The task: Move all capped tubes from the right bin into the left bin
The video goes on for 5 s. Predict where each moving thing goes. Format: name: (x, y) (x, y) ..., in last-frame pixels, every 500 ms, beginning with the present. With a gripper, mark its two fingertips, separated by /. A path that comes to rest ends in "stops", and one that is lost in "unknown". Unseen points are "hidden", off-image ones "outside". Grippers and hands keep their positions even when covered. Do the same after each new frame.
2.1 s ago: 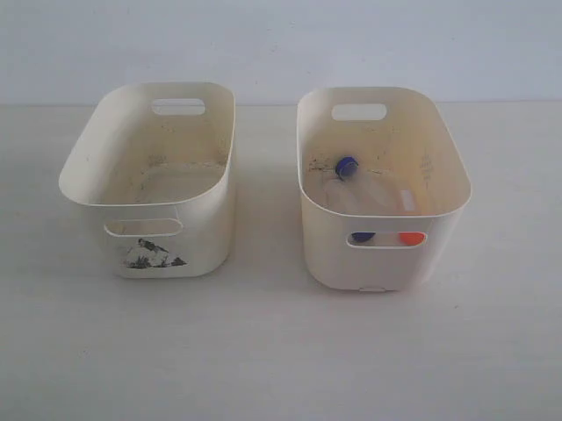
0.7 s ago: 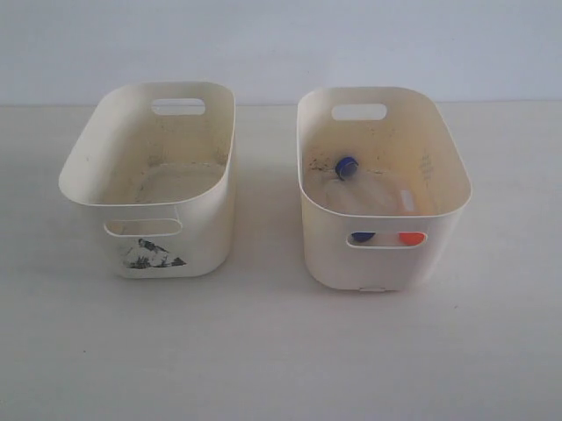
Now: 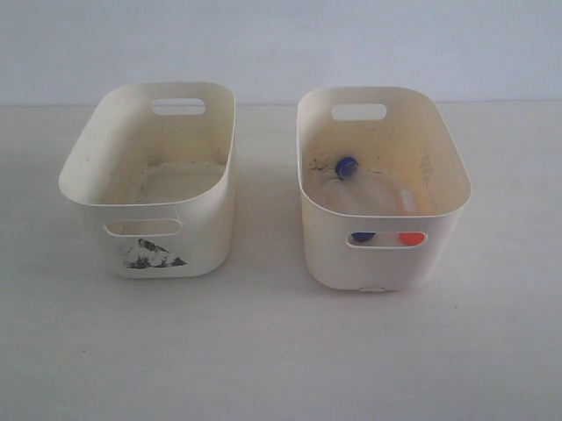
clear tube with blue cap: (364, 183) (364, 183) (364, 183) (364, 183) (364, 183) (364, 183) (361, 185) (358, 171) (290, 115) (168, 97) (147, 167)
robot's right gripper: outside (412, 61)/(413, 61) (378, 123)/(379, 123) (369, 154)/(378, 143) (364, 174)/(376, 160) (363, 185)/(386, 166) (360, 205)/(382, 186) (363, 211)/(379, 198) (362, 139)/(383, 127) (116, 120)/(145, 109) (139, 139)/(150, 135)

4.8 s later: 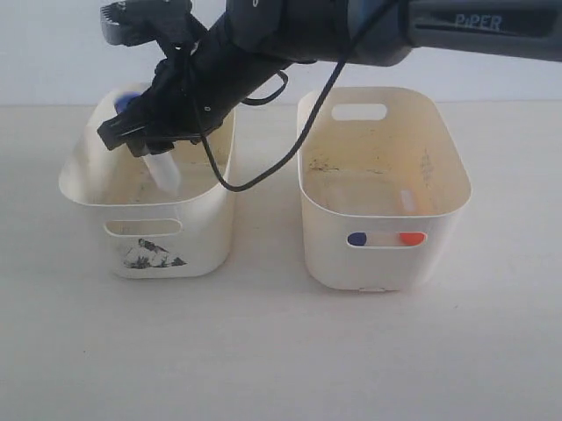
clear tube with blue cap: (148, 142) (146, 204) (139, 206) stops
clear tube with blue cap: (348, 215) (348, 215) (348, 215) (348, 215) (348, 215) (348, 215) (348, 215) (348, 215) (350, 204) (356, 181) (362, 157)
robot's right gripper: (124, 149)/(161, 135) (175, 104)/(175, 104) (327, 112)/(327, 112) (366, 132)/(366, 132) (368, 189)/(368, 189) (362, 205)/(362, 205) (364, 196)/(364, 196) (356, 213)/(358, 212) (330, 216)/(374, 210) (341, 232)/(365, 229) (340, 187)/(365, 184)

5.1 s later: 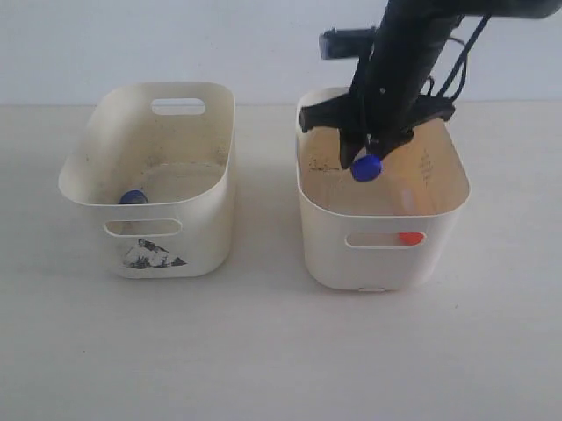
clear tube with blue cap: (363, 153) (278, 171) (193, 190) hidden hidden hidden hidden hidden hidden hidden hidden
robot's right gripper: (341, 162)/(367, 159) (215, 90)/(246, 86) (162, 136)/(206, 126) (255, 57)/(258, 57) (361, 111)/(363, 111) (345, 156)/(347, 156) (352, 165)/(354, 165) (349, 187)/(350, 187) (346, 196)/(348, 196) (304, 190)/(370, 202) (303, 185)/(369, 197)

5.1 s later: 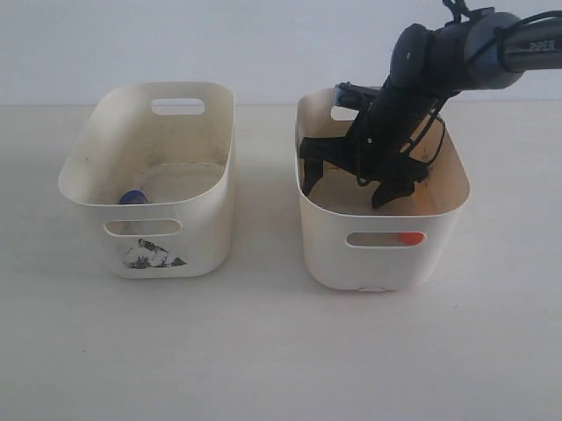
clear tube with orange cap: (323, 205) (323, 205) (323, 205) (322, 203) (321, 199) (321, 201) (323, 204) (323, 205) (331, 203) (344, 203) (344, 183)
robot's right gripper: (304, 191)/(369, 203) (304, 195)/(369, 207) (307, 199)/(352, 211) (317, 200)/(333, 205) (327, 209)/(340, 212) (320, 199)/(372, 206) (334, 175)/(354, 178) (309, 185)/(361, 195) (304, 200)/(357, 208) (323, 214)/(346, 216) (326, 198)/(349, 198)

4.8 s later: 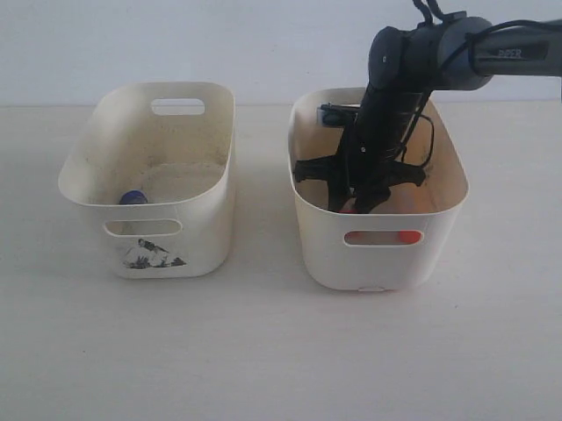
clear tube with orange cap: (346, 210) (340, 144) (275, 118) (228, 128) (194, 164) (159, 200) (152, 207) stops
robot's right gripper: (326, 219)/(349, 219) (325, 156)/(350, 156) (280, 118)/(306, 121) (159, 98)/(189, 96) (155, 114)/(190, 111) (179, 119)/(180, 119) (359, 124)/(360, 124) (374, 168)/(375, 168) (367, 184)/(368, 184) (368, 199)/(369, 199) (368, 199)/(369, 199)

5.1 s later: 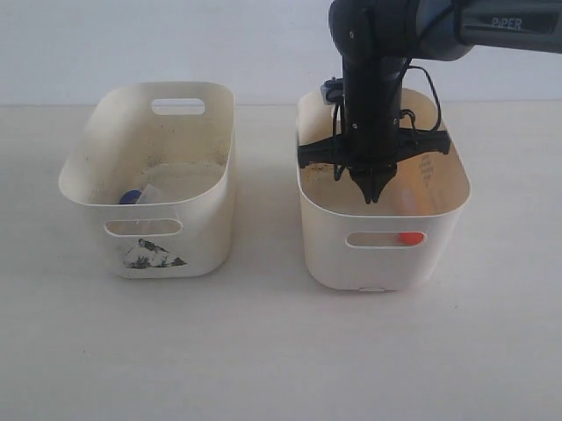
clear tube with orange cap: (408, 215) (408, 215) (408, 215) (408, 215) (408, 215) (407, 215) (403, 215) (390, 215) (398, 171) (347, 116) (204, 82)
robot's right gripper: (369, 199)/(370, 198) (375, 201)/(376, 201) (387, 208)/(388, 207) (392, 206)/(393, 206) (369, 221)/(414, 210) (361, 222)/(423, 209) (365, 240)/(429, 232) (374, 238)/(405, 237) (383, 204)/(416, 201) (348, 133)/(383, 130) (156, 94)/(198, 92)

